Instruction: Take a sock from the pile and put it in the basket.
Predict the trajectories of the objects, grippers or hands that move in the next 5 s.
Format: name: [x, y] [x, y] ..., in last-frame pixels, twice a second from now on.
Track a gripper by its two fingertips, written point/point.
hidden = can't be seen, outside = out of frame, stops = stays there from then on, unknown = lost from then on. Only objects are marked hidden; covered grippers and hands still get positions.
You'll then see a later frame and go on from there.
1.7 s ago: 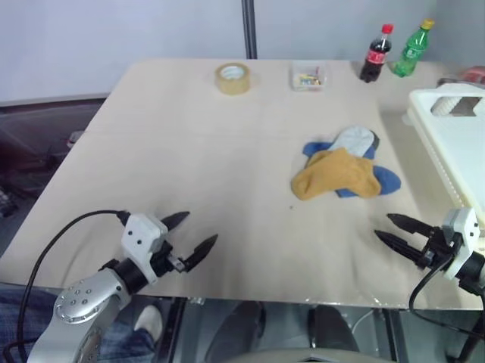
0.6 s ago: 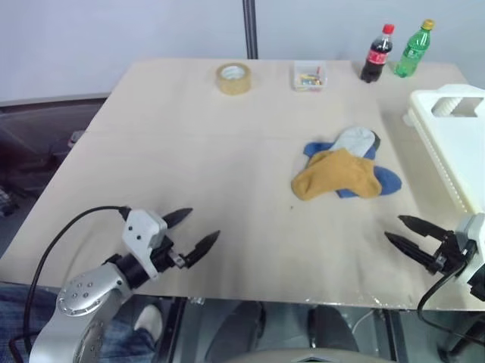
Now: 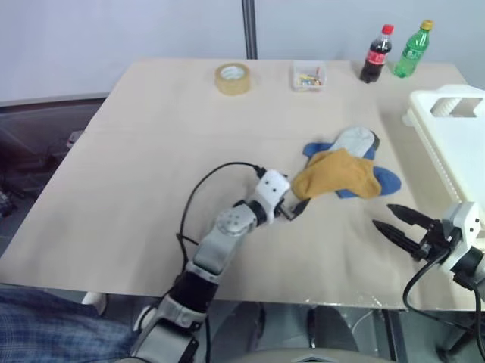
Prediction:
mustard yellow sock: [336, 174] [335, 174] [335, 173] [337, 174] [336, 173] [306, 193] [284, 215] [282, 218] [281, 215] stops
left gripper: [287, 176]/[311, 197] [288, 182]/[300, 192] [285, 187]/[289, 190] [270, 191]/[279, 201] [294, 182]/[307, 194] [268, 208]/[272, 211] [246, 221]/[254, 235] [243, 210]/[255, 235] [239, 209]/[255, 232] [246, 199]/[265, 221] [255, 185]/[276, 207]
right gripper: [372, 220]/[386, 205] [370, 220]/[385, 205] [367, 219]/[382, 204] [360, 219]/[375, 204] [361, 219]/[375, 204] [359, 219]/[374, 204] [353, 219]/[367, 203] [323, 220]/[334, 202] [310, 223]/[321, 204] [313, 205]/[326, 187] [311, 178]/[324, 162]

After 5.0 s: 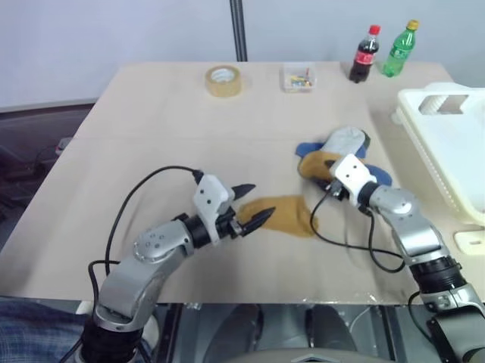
mustard yellow sock: [279, 215] [281, 215] [282, 215] [284, 216] [285, 216] [282, 215] [271, 217] [267, 220] [271, 222] [281, 221] [281, 221]
mustard yellow sock: [336, 171] [338, 171] [339, 172] [341, 172] [343, 172] [336, 170] [307, 173] [311, 182] [335, 187] [340, 185] [341, 184]
blue sock: [348, 177] [349, 178] [350, 179] [351, 179] [353, 179] [345, 177] [320, 180] [324, 187] [345, 191] [349, 191] [350, 191]
blue sock: [332, 152] [334, 152] [336, 152] [338, 152] [338, 152] [333, 151] [329, 150] [335, 152] [342, 155] stops
light grey sock: [342, 146] [344, 146] [346, 147] [348, 147] [349, 147] [344, 146] [337, 147] [343, 148] [352, 147] [355, 146] [356, 146]
left gripper: [255, 185]/[276, 207] [269, 178]/[289, 199] [282, 171]/[301, 190] [296, 164]/[314, 183] [309, 165]/[321, 180] [306, 171]/[309, 173] [277, 174]/[281, 176] [281, 184]/[285, 187] [302, 186]/[309, 193] [302, 174]/[318, 194] [305, 174]/[315, 187]
right gripper: [311, 178]/[324, 162] [316, 186]/[331, 168] [321, 194]/[338, 173] [329, 200]/[349, 178] [347, 201]/[371, 181] [351, 204]/[376, 183] [345, 203]/[370, 182] [340, 202]/[363, 180] [337, 201]/[361, 179] stops

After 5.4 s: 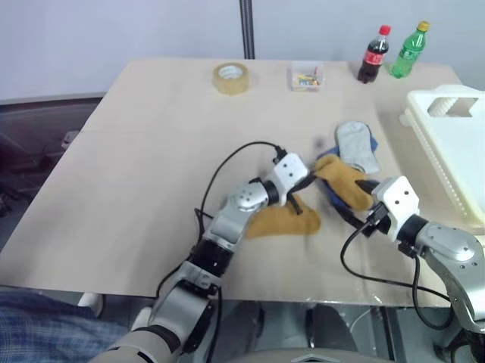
mustard yellow sock: [343, 181] [318, 180] [283, 185] [279, 188] [279, 188] [280, 188] [283, 188] [283, 192] [282, 218] [284, 209] [283, 207]
left gripper: [312, 173]/[316, 175] [283, 173]/[286, 175] [248, 182]/[251, 185] [242, 194]/[252, 200] [236, 186]/[254, 202] [243, 190]/[255, 201] [250, 197]/[254, 201] [248, 211]/[252, 215] [245, 236]/[249, 239] [245, 219]/[249, 222] [244, 218]/[248, 221]
right gripper: [333, 204]/[355, 181] [333, 206]/[355, 182] [324, 206]/[346, 184] [304, 203]/[324, 184] [304, 196]/[316, 188] [307, 196]/[311, 193] [308, 193]/[312, 189] [310, 186]/[314, 182] [310, 215]/[314, 210] [313, 215]/[316, 211] [317, 208]/[321, 205]

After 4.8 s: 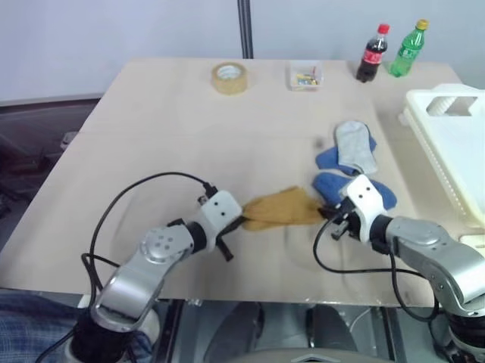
mustard yellow sock: [283, 211] [283, 212] [281, 207] [284, 207] [287, 207] [289, 204] [295, 203] [305, 203] stops
mustard yellow sock: [283, 206] [283, 207] [282, 204] [284, 204] [287, 204] [288, 201] [294, 201] [305, 201] stops
left gripper: [242, 216]/[246, 219] [247, 221]/[251, 224] [249, 213]/[252, 216] [260, 210]/[263, 213] [271, 207]/[275, 210] [271, 198]/[275, 200] [274, 188]/[277, 190] [287, 182]/[290, 185] [296, 183]/[299, 186] [292, 185]/[296, 188] [275, 191]/[281, 197]
right gripper: [318, 210]/[321, 207] [317, 204]/[321, 201] [308, 200]/[311, 197] [299, 205]/[303, 202] [291, 210]/[294, 206] [289, 211]/[292, 207] [290, 211]/[294, 206] [318, 188]/[330, 168] [302, 193]/[312, 173] [298, 201]/[313, 187] [293, 209]/[312, 189]

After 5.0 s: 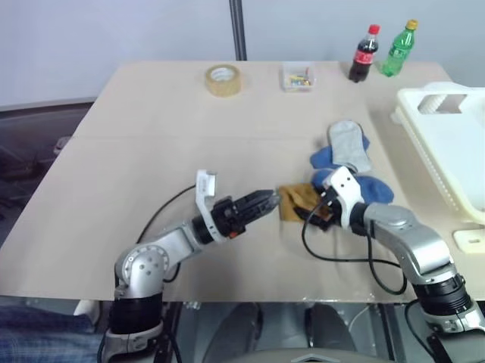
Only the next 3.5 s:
mustard yellow sock: [302, 203] [293, 207] [290, 207] [297, 200] [350, 168] [449, 141] [474, 141] [473, 144]
mustard yellow sock: [302, 202] [293, 206] [290, 205] [297, 198] [350, 166] [449, 140] [474, 139] [473, 142]
left gripper: [275, 191]/[281, 197] [269, 197]/[277, 203] [259, 190]/[270, 198] [257, 180]/[271, 192] [280, 160]/[299, 182] [305, 156]/[326, 187] [301, 159]/[321, 189] [255, 173]/[277, 195]
right gripper: [293, 209]/[312, 189] [282, 215]/[303, 193] [286, 212]/[296, 202] [296, 204]/[300, 201] [347, 172]/[351, 168] [443, 141]/[446, 136] [471, 140]/[474, 135] [385, 163]/[401, 149]

